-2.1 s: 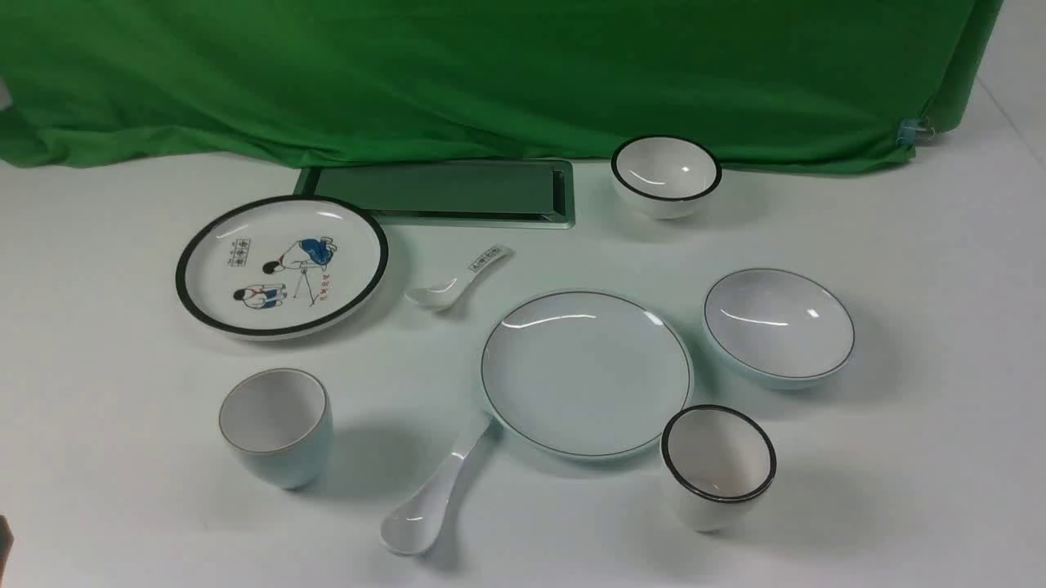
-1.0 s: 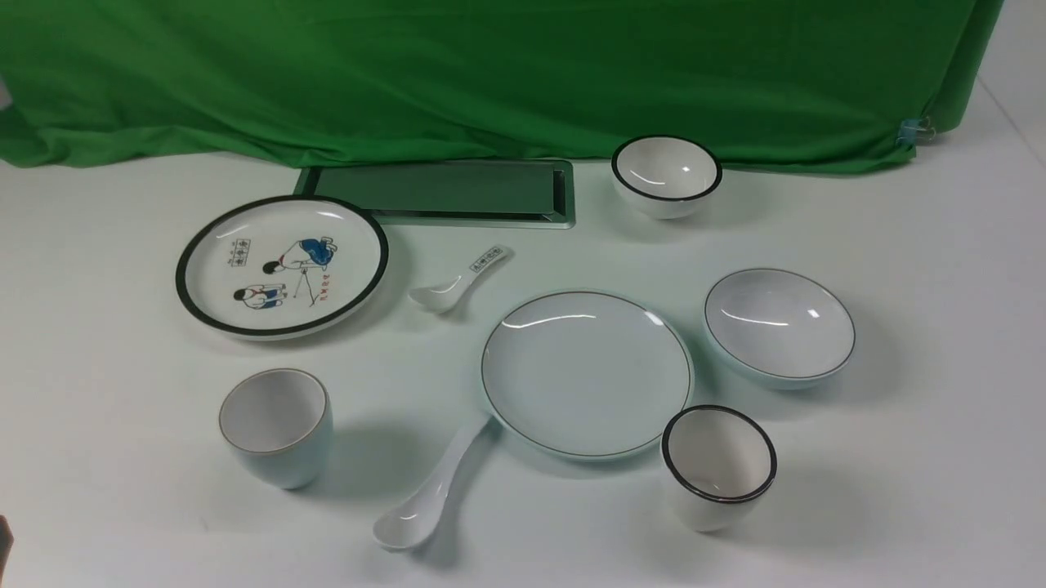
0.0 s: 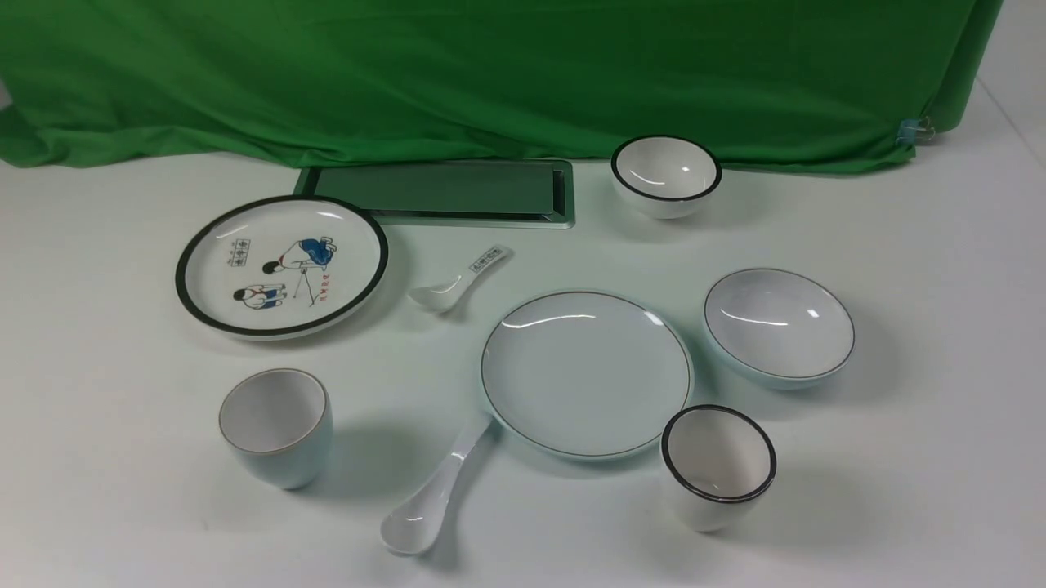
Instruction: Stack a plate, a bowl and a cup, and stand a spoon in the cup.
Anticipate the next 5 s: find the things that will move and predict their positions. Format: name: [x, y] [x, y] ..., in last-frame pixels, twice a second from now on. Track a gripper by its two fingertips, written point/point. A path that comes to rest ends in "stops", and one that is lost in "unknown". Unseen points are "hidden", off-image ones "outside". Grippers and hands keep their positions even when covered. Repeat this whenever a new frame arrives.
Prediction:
pale blue shallow bowl: [778, 328] [778, 328] [778, 328] [778, 328] [778, 328] [744, 315] [641, 276] [583, 350] stops
pale blue cup: [275, 428] [275, 428] [275, 428] [275, 428] [275, 428] [275, 428] [275, 428] [275, 428] [275, 428] [288, 403] [367, 339]
robot's left gripper: outside outside outside [162, 227]/[166, 229] [383, 279]/[386, 281] [392, 283]/[395, 286] [383, 284]/[386, 286] [374, 291]/[377, 293] [209, 339]/[257, 357] [239, 392]/[282, 406] [336, 290]/[339, 291]
robot's right gripper: outside outside outside outside [844, 283]/[890, 267] [811, 333]/[834, 327] [688, 255]/[695, 253] [628, 324]/[634, 322] [626, 269]/[672, 247] [676, 229]/[716, 202] [745, 209]/[772, 186]

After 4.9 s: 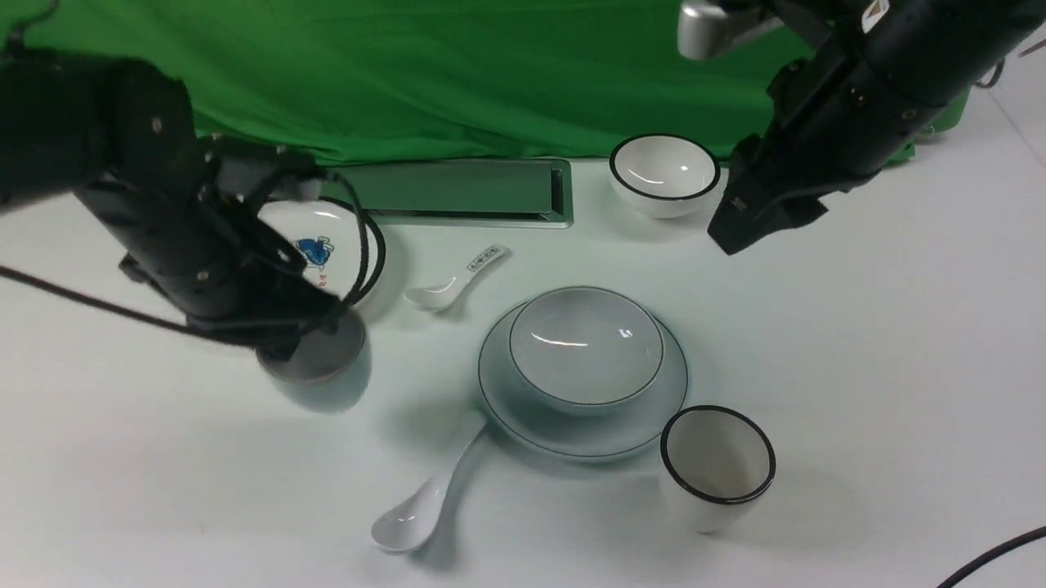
pale blue cup: [314, 354] [580, 276] [583, 330] stops
plain white ceramic spoon: [431, 488] [431, 488] [431, 488] [431, 488] [431, 488] [431, 488] [462, 353] [569, 212] [598, 264] [600, 281] [600, 281]
robot's left gripper: [282, 345]/[285, 347] [552, 257]/[555, 259] [545, 301]/[559, 309] [470, 135]/[530, 164] [411, 408]/[455, 433] [443, 452]/[473, 470] [516, 306]/[529, 312] [600, 173]/[613, 176] [603, 221]/[634, 232] [389, 175]/[417, 191] [126, 423]/[126, 423]
robot's right gripper: [720, 235]/[750, 212] [828, 121]/[854, 98] [824, 175]/[849, 152] [822, 182]/[847, 160] [817, 171]/[842, 148] [818, 171]/[843, 147] [824, 164]/[848, 141] [823, 148]/[849, 124] [831, 145]/[856, 120] [868, 150]/[892, 128] [961, 153]/[963, 151]

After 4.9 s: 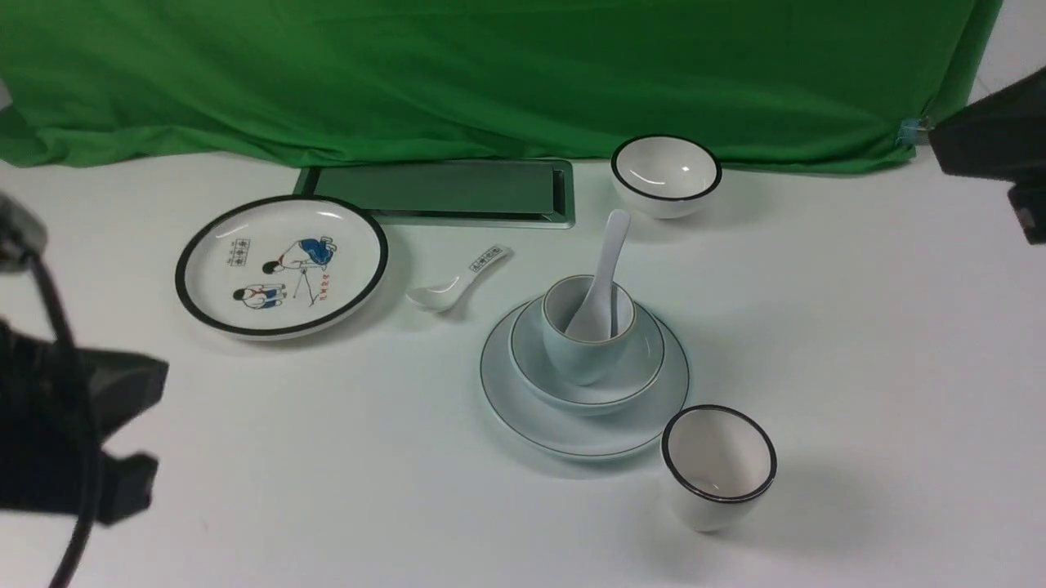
robot's left gripper: [148, 379]/[148, 379] [40, 477]/[41, 478] [40, 480]/[41, 480] [40, 480]/[41, 480] [40, 480]/[41, 480] [40, 480]/[41, 480] [40, 480]/[41, 480] [32, 441]/[34, 442] outside outside outside
robot's right gripper: [959, 137]/[961, 136] outside outside outside outside outside outside outside outside outside outside

